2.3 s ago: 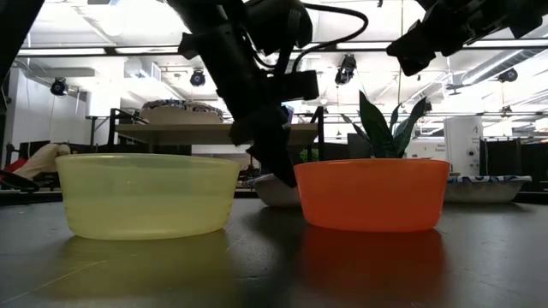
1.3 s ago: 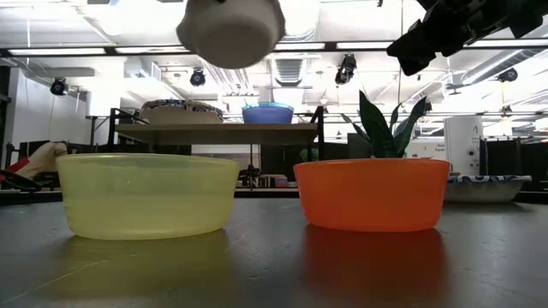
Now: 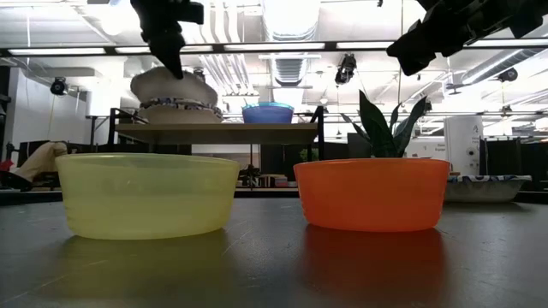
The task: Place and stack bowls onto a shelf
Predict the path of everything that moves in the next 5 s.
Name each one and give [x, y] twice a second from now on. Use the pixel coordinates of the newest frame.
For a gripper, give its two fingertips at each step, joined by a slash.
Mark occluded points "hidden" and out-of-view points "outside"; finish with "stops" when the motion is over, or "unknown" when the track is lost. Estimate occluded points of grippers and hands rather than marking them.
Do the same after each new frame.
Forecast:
white patterned paper bowl: [174, 91] [176, 92] [176, 92] [179, 107] stops
orange plastic bowl: [372, 194] [372, 194] [372, 194] [372, 194] [372, 194] [372, 194] [372, 194] [372, 194] [371, 194] [350, 126] [285, 56]
left gripper: [180, 80]/[183, 76] [187, 77]/[190, 73] [174, 58]/[177, 56] [178, 84]/[181, 80] [189, 73]/[192, 69] [200, 61]/[203, 58] [208, 53]/[211, 49] [201, 57]/[205, 53] stops
right gripper: [388, 55]/[386, 50] [388, 55]/[386, 50] [388, 55]/[386, 50] [388, 55]/[386, 50] [381, 65]/[377, 58] [375, 76]/[367, 66] [368, 97]/[357, 86] [358, 162]/[346, 150] [353, 190]/[345, 182] [342, 121]/[338, 116] [304, 60]/[305, 55]

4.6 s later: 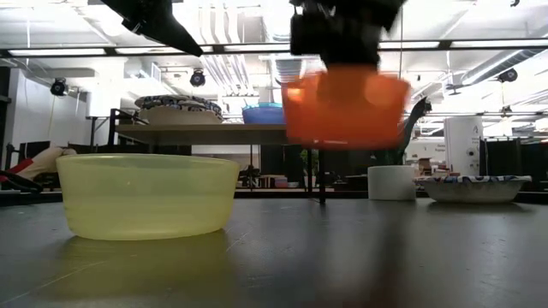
orange plastic bowl: [345, 109] [270, 43] [270, 68] [270, 93] [271, 108] stops
left gripper: [200, 57]/[203, 53] [199, 57]/[202, 53] [198, 58]/[202, 53] [198, 58]/[201, 54] [198, 59]/[201, 54] [198, 59]/[201, 55] [191, 74]/[196, 70] [182, 94]/[189, 89] [174, 113]/[182, 109] [154, 178]/[163, 169] [158, 193]/[164, 188]
right gripper: [340, 104]/[336, 99] [295, 49]/[298, 44] [292, 65]/[291, 61] [289, 81]/[285, 77] [285, 96]/[280, 93] [288, 86]/[285, 83] [309, 83]/[305, 80] [333, 84]/[329, 80] [357, 85]/[353, 80] [361, 90]/[357, 85] [364, 97]/[360, 92]

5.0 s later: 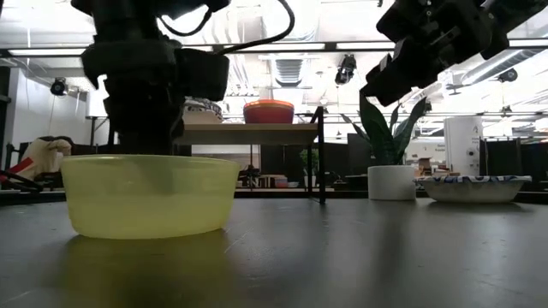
yellow plastic bowl: [150, 196] [240, 98] [269, 69] [267, 88] [267, 98] [266, 102] [266, 106] stops
left gripper: [158, 193]/[164, 188] [230, 99]/[235, 95] [251, 71]/[256, 68] [250, 87]/[255, 83] [251, 91]/[257, 88] [252, 87]/[258, 84] [246, 93]/[252, 90] [261, 79]/[266, 75] [269, 56]/[276, 52] [255, 28]/[260, 18] [246, 30]/[251, 20]
right gripper: [364, 97]/[360, 92] [378, 111]/[373, 106] [386, 119]/[381, 114] [388, 120]/[383, 116] [388, 121]/[383, 116] [387, 120]/[382, 116] [387, 120]/[382, 115] [394, 140]/[390, 134] [421, 145]/[416, 141] [442, 172]/[438, 167] [447, 189]/[445, 183]

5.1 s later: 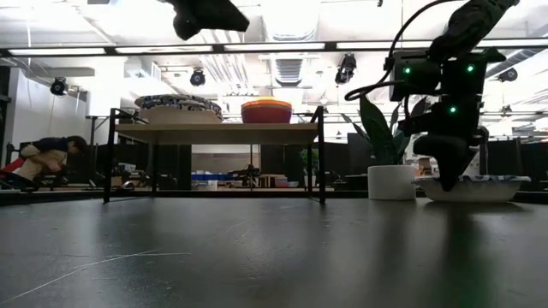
white patterned paper bowl: [471, 188] [395, 91] [312, 30] [240, 44] [205, 75] [186, 89] [182, 96] [177, 104] stops
left gripper: [245, 32]/[249, 22] [211, 24]/[215, 16] [164, 24]/[169, 17] [119, 31]/[125, 25] [111, 32]/[117, 25] [107, 34]/[114, 28] [104, 37]/[111, 30] [102, 39]/[109, 33] [120, 35]/[123, 29] [129, 39]/[130, 33] [133, 49]/[133, 42]
right gripper: [447, 192]/[445, 185] [416, 76]/[413, 71] [340, 9]/[340, 5] [238, 33]/[242, 28] [204, 69]/[206, 64] [194, 74]/[193, 69] [196, 68]/[193, 62] [197, 61]/[193, 55] [305, 67]/[302, 61] [365, 69]/[363, 63] [394, 70]/[393, 63]

